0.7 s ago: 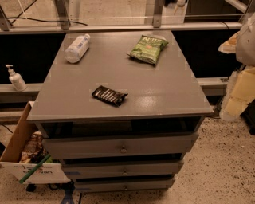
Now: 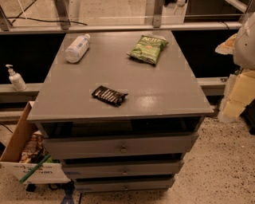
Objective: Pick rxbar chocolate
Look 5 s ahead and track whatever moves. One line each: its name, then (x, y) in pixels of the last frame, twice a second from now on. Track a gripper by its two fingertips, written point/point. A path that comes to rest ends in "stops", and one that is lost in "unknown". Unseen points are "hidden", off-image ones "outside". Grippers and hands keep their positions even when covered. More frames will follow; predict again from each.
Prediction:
robot gripper: (225, 120)/(216, 50) (201, 122)/(190, 54) (176, 122)/(163, 60) (153, 122)/(139, 66) (139, 120)/(126, 67) (129, 115)/(118, 65) (125, 113)/(114, 65) (124, 112)/(113, 66) (125, 112)/(114, 67) (127, 108)/(115, 64) (123, 104)/(110, 62)

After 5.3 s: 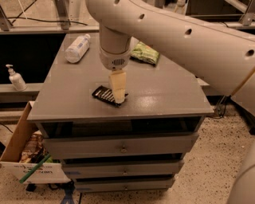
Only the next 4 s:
black rxbar chocolate bar: (110, 96) (110, 96) (110, 96) (110, 96) (108, 94) (106, 92) (105, 88) (107, 86) (110, 83)
robot gripper: (120, 102)/(107, 62) (123, 103)/(110, 65) (122, 105)/(110, 68) (121, 107)/(109, 71) (119, 106)/(110, 74) (118, 101)/(112, 78) (116, 92)/(115, 85) (118, 89)/(117, 83) (120, 84)/(118, 78)

